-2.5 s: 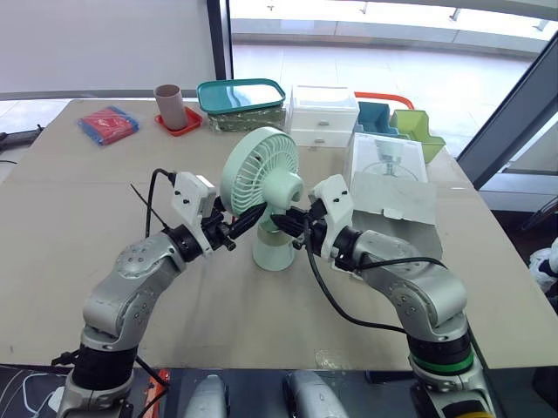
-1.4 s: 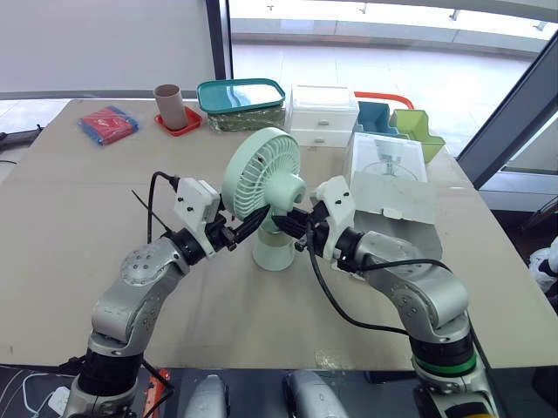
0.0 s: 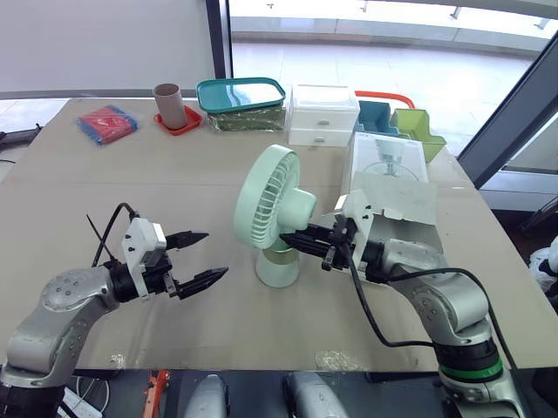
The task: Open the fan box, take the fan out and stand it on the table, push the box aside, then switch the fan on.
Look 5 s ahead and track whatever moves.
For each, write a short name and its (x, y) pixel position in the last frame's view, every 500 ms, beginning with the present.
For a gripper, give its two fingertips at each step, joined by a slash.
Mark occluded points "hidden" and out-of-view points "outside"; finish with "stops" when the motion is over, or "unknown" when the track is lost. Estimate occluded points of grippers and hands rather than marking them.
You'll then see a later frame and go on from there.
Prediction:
mint green desk fan: (273, 212) (269, 232) (260, 258) stops
left gripper: (228, 268)/(209, 234) (221, 284)/(207, 247) (227, 299)/(219, 260) (236, 303)/(228, 265) (235, 287)/(225, 253) (221, 257)/(212, 239) (215, 239)/(206, 234) (234, 273)/(232, 268) (246, 285)/(245, 281) stops
right gripper: (279, 236)/(285, 226) (274, 256)/(277, 244) (266, 277)/(267, 261) (265, 275)/(266, 259) (265, 275)/(266, 259) (267, 276)/(268, 259) stops

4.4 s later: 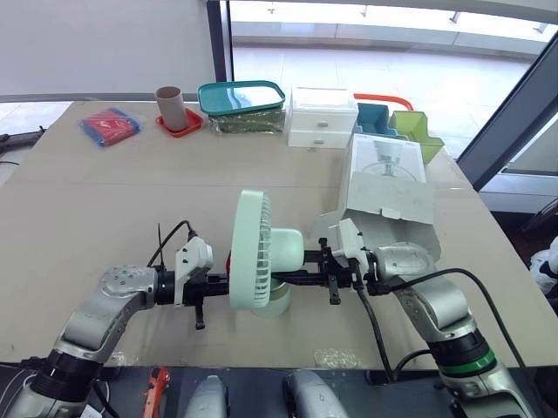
mint green desk fan: (263, 257) (263, 257) (263, 257) (264, 257) (265, 257) (265, 257) (265, 257) (264, 256) (263, 251) (258, 227) (253, 203)
left gripper: (249, 285)/(249, 280) (250, 285)/(250, 280) (248, 287)/(248, 283) (248, 288)/(248, 284) (249, 288)/(249, 284) (240, 283)/(239, 279) (235, 278)/(234, 274) (230, 274)/(229, 270) (225, 270)/(224, 267) (223, 271)/(222, 268) (221, 272)/(220, 268)
right gripper: (271, 275)/(272, 259) (271, 275)/(272, 259) (272, 275)/(273, 259) (272, 275)/(273, 259) (273, 275)/(274, 259) (274, 276)/(275, 259) (273, 276)/(274, 259) (273, 275)/(273, 259) (271, 271)/(272, 254) (266, 249)/(267, 234) (261, 227)/(263, 213)

